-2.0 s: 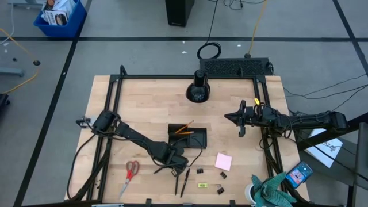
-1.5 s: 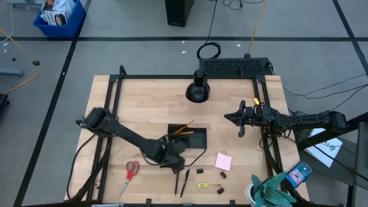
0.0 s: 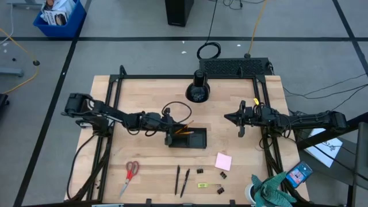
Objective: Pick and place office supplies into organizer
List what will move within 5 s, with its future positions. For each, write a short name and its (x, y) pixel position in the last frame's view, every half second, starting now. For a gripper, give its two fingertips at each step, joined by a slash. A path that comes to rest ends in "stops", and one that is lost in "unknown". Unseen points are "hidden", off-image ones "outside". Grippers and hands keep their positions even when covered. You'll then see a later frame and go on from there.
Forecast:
slim black pen: (177, 179) (177, 179) (177, 179) (177, 179) (177, 179) (174, 178) (172, 176) (169, 175) (171, 174) (164, 156) (176, 129)
robot's left gripper: (184, 126)/(184, 128) (185, 124)/(185, 129) (181, 128)/(183, 135) (179, 163)/(181, 166) (175, 164)/(182, 170) (173, 167)/(180, 172) (172, 168)/(177, 173) (176, 170)/(176, 170) (192, 154)/(192, 155) (189, 129)/(190, 130) (187, 121)/(187, 121)

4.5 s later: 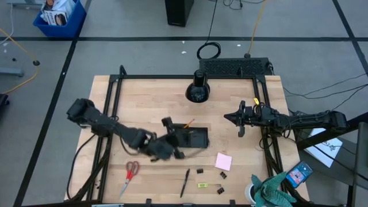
slim black pen: (164, 156) (176, 129) hidden hidden hidden (181, 128) stops
robot's left gripper: (189, 129)/(190, 130) (187, 121)/(187, 121) (186, 124)/(186, 125) (187, 126)/(187, 126) (186, 124)/(186, 129) (180, 119)/(183, 126) (186, 155)/(189, 162) (186, 171)/(191, 177) (186, 169)/(191, 177) (185, 171)/(191, 179) (184, 171)/(187, 176)

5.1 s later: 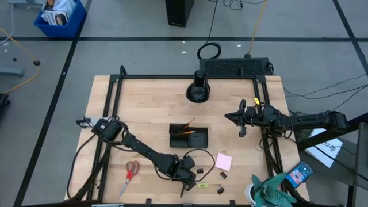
black pen with clip: (185, 183) (184, 180) (181, 180) (169, 173) (168, 153) (176, 128) (178, 126) (176, 123) (180, 125) stops
robot's left gripper: (184, 171)/(187, 176) (181, 173)/(182, 175) (186, 174)/(186, 175) (193, 159)/(193, 160) (183, 130)/(183, 130) (183, 124)/(183, 125) (179, 125)/(179, 125) (180, 120)/(181, 120) (184, 124)/(184, 125) (186, 121)/(187, 128) (168, 133)/(168, 133)

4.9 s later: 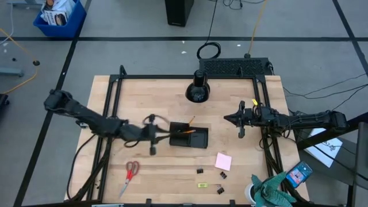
robot's left gripper: (171, 132)/(171, 135) (163, 126)/(163, 127) (163, 121)/(163, 121) (163, 113)/(163, 114) (162, 107)/(162, 107) stops
robot's right gripper: (224, 118)/(224, 118) (225, 128)/(225, 128) (225, 131)/(225, 130) (223, 135)/(222, 127) (216, 142)/(215, 134) (220, 155)/(219, 147) (208, 164)/(207, 155) (200, 173)/(198, 164) (199, 171)/(198, 163) (200, 173)/(199, 165) (198, 174)/(197, 166)

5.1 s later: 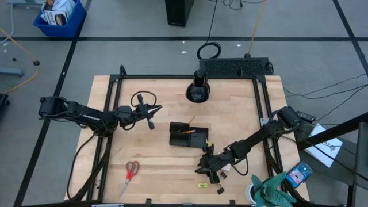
black binder clip: (200, 171) (198, 170) hidden hidden hidden hidden (182, 140) stops
robot's right gripper: (198, 173)/(197, 166) (196, 171)/(196, 170) (184, 158)/(184, 158) (179, 144)/(179, 144) (180, 142)/(180, 142) (180, 140)/(180, 140) (181, 141)/(181, 140) (186, 149)/(186, 147) (210, 172)/(210, 170) (222, 180)/(222, 177) (221, 180)/(221, 177)

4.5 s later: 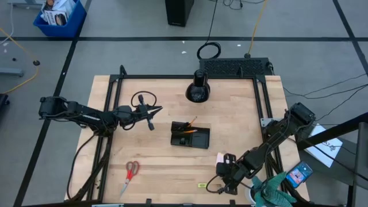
robot's right gripper: (222, 180)/(222, 177) (221, 180)/(221, 177) (224, 176)/(224, 174) (222, 171)/(222, 171) (207, 167)/(207, 167) (208, 168)/(208, 167) (214, 177)/(213, 168) (213, 177)/(213, 171) stops

